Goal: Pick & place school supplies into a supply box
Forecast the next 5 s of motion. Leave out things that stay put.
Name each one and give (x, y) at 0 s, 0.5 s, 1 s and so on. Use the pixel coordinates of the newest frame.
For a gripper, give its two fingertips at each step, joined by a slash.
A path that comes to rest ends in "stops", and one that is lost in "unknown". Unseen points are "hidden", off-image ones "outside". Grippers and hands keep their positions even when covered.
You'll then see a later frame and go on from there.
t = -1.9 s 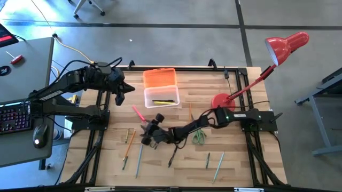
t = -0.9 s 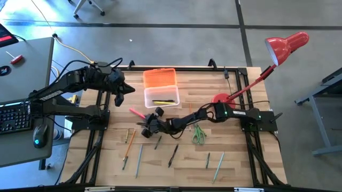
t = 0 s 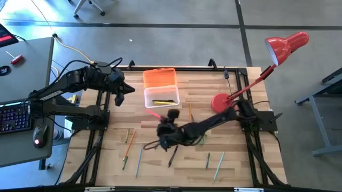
pink marker: (154, 114) (160, 102) (161, 97) stops
robot's right gripper: (162, 118)/(162, 117) (167, 102)/(168, 101) (167, 97)/(168, 93) (187, 101)/(188, 97) (198, 114)/(200, 109) (210, 131)/(213, 127) (202, 134)/(204, 130) (201, 129)/(203, 126) (200, 130)/(202, 126) (201, 130)/(203, 127) (204, 125)/(206, 122)

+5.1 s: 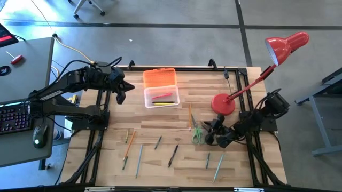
green crayon: (205, 128) (203, 123) (188, 110) (168, 99) (162, 99) stops
robot's left gripper: (134, 87)/(134, 88) (134, 87)/(134, 88) (136, 85)/(137, 86) (140, 87)/(140, 89) (141, 88)/(142, 89) (134, 106)/(134, 107) (131, 127)/(132, 128) (126, 133)/(127, 134) (126, 131)/(129, 133) (128, 131)/(131, 133) (129, 130)/(131, 130)
robot's right gripper: (204, 125)/(206, 123) (203, 124)/(204, 123) (182, 109)/(182, 108) (164, 101)/(164, 101) (160, 100)/(161, 98) (159, 103)/(160, 100) (163, 105)/(163, 102) stops

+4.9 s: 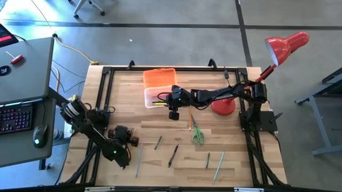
robot's left gripper: (130, 130)/(131, 130) (133, 121)/(134, 121) (152, 102)/(153, 102) (162, 95)/(163, 96) (161, 95)/(163, 98) (149, 95)/(151, 98) (139, 115)/(141, 119) (133, 130)/(135, 134) (129, 138)/(132, 141) (132, 138)/(135, 140) (136, 132)/(137, 133)
robot's right gripper: (164, 106)/(164, 103) (164, 107)/(165, 104) (176, 120)/(176, 117) (178, 126)/(178, 122) (178, 126)/(178, 122) (178, 127)/(178, 124) (173, 138)/(172, 135) (166, 140)/(165, 137) stops

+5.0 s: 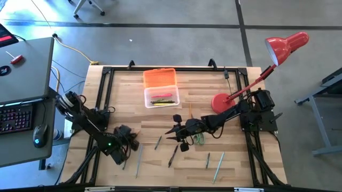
orange pencil: (131, 144) (135, 137) (138, 134) (138, 134) (138, 134) (138, 134) (138, 134) (139, 134) (141, 132) (143, 130) (150, 115)
robot's left gripper: (136, 132)/(137, 133) (140, 127)/(140, 127) (145, 123)/(147, 125) (145, 121)/(148, 123) (145, 121)/(147, 123) (146, 121)/(148, 122) (146, 122)/(148, 124) (147, 121)/(149, 123) (146, 120)/(147, 120) (151, 121)/(151, 122) (161, 106)/(161, 107)
robot's right gripper: (166, 139)/(165, 136) (166, 139)/(165, 136) (166, 139)/(165, 136) (166, 139)/(166, 136) (166, 139)/(166, 136) (168, 139)/(167, 136) (168, 139)/(167, 136) (168, 137)/(167, 134) (168, 137)/(167, 134) (168, 140)/(167, 137) (170, 146)/(169, 143)

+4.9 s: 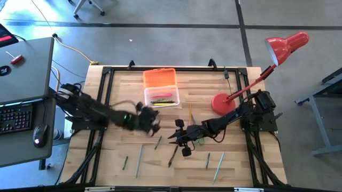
orange pencil: (149, 119) (157, 98) (160, 97) (159, 99) stops
robot's left gripper: (158, 110)/(159, 111) (169, 95)/(169, 95) (173, 90)/(174, 93) (175, 83)/(177, 86) (172, 82)/(173, 84) (169, 82)/(169, 84) stops
robot's right gripper: (169, 144)/(168, 141) (173, 150)/(172, 147) (174, 135)/(175, 132) (184, 117)/(186, 115) (186, 108)/(188, 107) (185, 107)/(188, 106) (189, 107)/(191, 106) (190, 106)/(193, 105) (186, 107)/(189, 106) (195, 110)/(197, 110) (196, 108)/(198, 108)

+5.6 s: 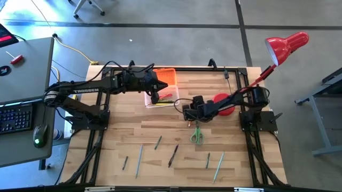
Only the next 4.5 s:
yellow-orange pencil: (191, 113) (189, 113) (189, 114) (189, 114) (185, 112) (174, 105) (161, 98) stops
robot's left gripper: (167, 84)/(167, 85) (166, 83)/(167, 85) (166, 83)/(167, 85) (166, 82)/(166, 84) (162, 86)/(162, 87) (151, 82)/(151, 86) stops
robot's right gripper: (193, 105)/(196, 104) (187, 106)/(189, 105) (187, 109)/(189, 108) (187, 108)/(188, 108) (183, 110)/(183, 110) (163, 98)/(163, 98) (153, 100)/(153, 100) (152, 98)/(152, 98) (150, 100)/(150, 98) (151, 103)/(150, 101)

